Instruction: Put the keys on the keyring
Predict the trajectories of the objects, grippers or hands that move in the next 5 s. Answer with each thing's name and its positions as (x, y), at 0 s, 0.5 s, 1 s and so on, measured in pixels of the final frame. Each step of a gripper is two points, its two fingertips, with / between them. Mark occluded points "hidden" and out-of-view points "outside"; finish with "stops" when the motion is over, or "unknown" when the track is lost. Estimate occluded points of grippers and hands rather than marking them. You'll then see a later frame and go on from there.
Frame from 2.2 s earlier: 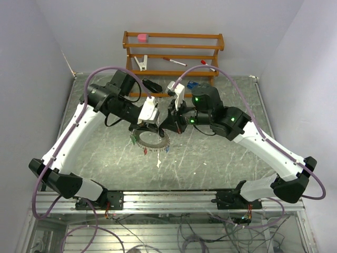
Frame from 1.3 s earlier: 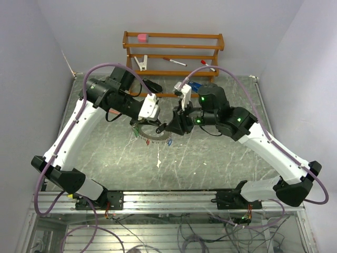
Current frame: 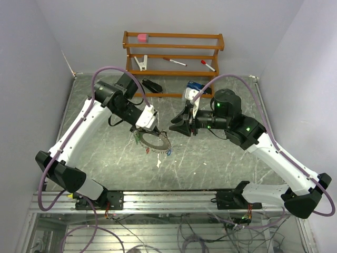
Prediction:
metal keyring disc with coloured key tags: (154, 141) (156, 145) (158, 147) (158, 147) (157, 146) (157, 146) (162, 151) (165, 149) (170, 148) (173, 150) (177, 148)
robot's left gripper: (160, 135)/(159, 135) (162, 137)/(161, 137) (164, 141)/(163, 141) (163, 141)/(163, 141) (163, 140)/(163, 140) (163, 139)/(162, 140) (167, 132)/(158, 147) (169, 131)/(162, 144) (171, 133)/(167, 140) (172, 132)/(170, 138) (176, 130)/(173, 137)
robot's right gripper: (169, 127)/(170, 122) (165, 135)/(166, 129) (163, 137)/(163, 133) (165, 139)/(164, 136) (165, 141)/(165, 138) (165, 139)/(165, 139) (167, 137)/(167, 137) (168, 136)/(168, 136) (168, 133)/(168, 133) (167, 132)/(167, 131) (171, 128)/(171, 127)

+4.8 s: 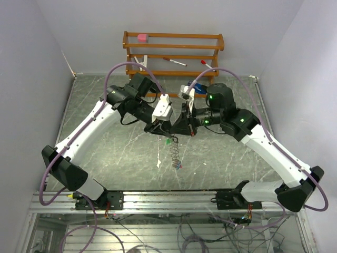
metal keyring disc with coloured key tags: (175, 149) (182, 144) (186, 143) (185, 143) (188, 142) (187, 143) (186, 143) (187, 141) (187, 140) stops
robot's left gripper: (174, 132)/(172, 137) (179, 127)/(177, 133) (179, 126)/(178, 129) (179, 127)/(178, 129) (178, 129)/(178, 129) (178, 131)/(178, 131) (176, 132)/(176, 132) (177, 129)/(177, 129) stops
robot's right gripper: (169, 131)/(169, 130) (173, 122)/(173, 121) (173, 121)/(174, 121) (174, 120)/(174, 120) (174, 120)/(174, 119) (171, 120)/(173, 115) (178, 121)/(182, 113) (178, 130)/(183, 119) (175, 131)/(179, 119) (175, 130)/(177, 123) (176, 130)/(178, 124)

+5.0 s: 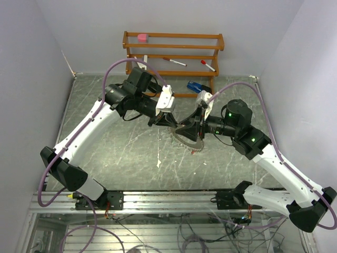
metal keyring disc with coloured key tags: (187, 138) (185, 138) (186, 140) (186, 141) (186, 138) (186, 138) (186, 137) (186, 137) (186, 138) (184, 136) (177, 127)
robot's left gripper: (177, 126)/(177, 126) (177, 126)/(177, 126) (177, 127)/(177, 127) (177, 120)/(176, 127) (177, 115)/(176, 123) (183, 115)/(182, 123) (183, 117)/(183, 122) (182, 118)/(181, 122) (180, 120)/(180, 121) stops
robot's right gripper: (176, 130)/(178, 124) (180, 124)/(181, 122) (180, 124)/(181, 123) (181, 125)/(182, 124) (183, 120)/(183, 119) (182, 120)/(182, 119) (182, 120)/(182, 119) (182, 120)/(182, 119) (182, 120)/(183, 120) (182, 121)/(183, 120) (184, 122)/(193, 112)

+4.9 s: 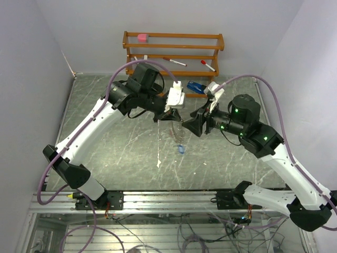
metal keyring disc with coloured key tags: (177, 131) (179, 116) (179, 106) (175, 101) (171, 96) (170, 98) (173, 103) (173, 106) stops
robot's left gripper: (180, 120)/(180, 120) (183, 110)/(183, 110) (179, 91)/(179, 91) (170, 79)/(170, 79) (169, 79)/(169, 79) (168, 86)/(168, 86) (170, 90)/(170, 90) stops
robot's right gripper: (182, 123)/(189, 114) (192, 118)/(203, 108) (196, 106)/(206, 100) (192, 89)/(198, 85) (194, 82)/(197, 77) (189, 90)/(189, 85) (182, 91)/(183, 86) (176, 93)/(176, 88) (175, 90)/(175, 89) (174, 90)/(174, 90) (174, 94)/(174, 92)

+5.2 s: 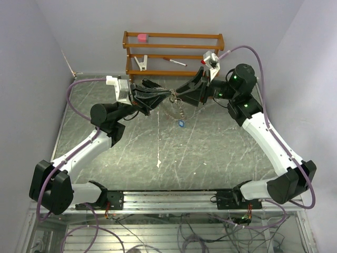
metal keyring disc with coloured key tags: (173, 105) (171, 110) (169, 109) (172, 109) (172, 111) (172, 113) (173, 116) (171, 125) (162, 134) stops
robot's left gripper: (170, 91)/(170, 91) (168, 92)/(168, 92) (168, 93)/(168, 93) (170, 95)/(170, 95) (170, 95)/(170, 95) (170, 94)/(170, 95) (173, 97)/(174, 105) (166, 89)/(166, 103) (158, 113)/(156, 123) (160, 112)/(159, 122) (163, 112)/(163, 116)
robot's right gripper: (175, 97)/(176, 91) (179, 97)/(180, 85) (180, 94)/(179, 82) (178, 93)/(177, 85) (172, 94)/(171, 92) (172, 96)/(172, 95) (175, 98)/(175, 97) (170, 111)/(170, 110) (168, 117)/(168, 116) (165, 119)/(165, 118) (163, 118)/(163, 117)

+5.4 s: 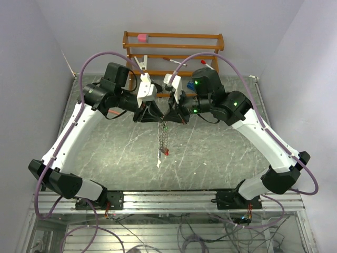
metal keyring disc with coloured key tags: (163, 136) (163, 136) (162, 134) (165, 135) (167, 121) (162, 115) stops
robot's left gripper: (164, 117)/(163, 121) (163, 120)/(163, 121) (163, 120)/(163, 120) (166, 119)/(166, 119) (166, 106)/(166, 106) (160, 100)/(160, 100) stops
robot's right gripper: (163, 119)/(163, 118) (163, 120)/(163, 119) (163, 121)/(163, 120) (165, 117)/(168, 107) (184, 101)/(187, 96) (180, 99)/(183, 92) (171, 96)/(172, 92) (166, 97)/(166, 94) (163, 98)/(162, 96) (163, 98)/(163, 97) (165, 100)/(165, 100)

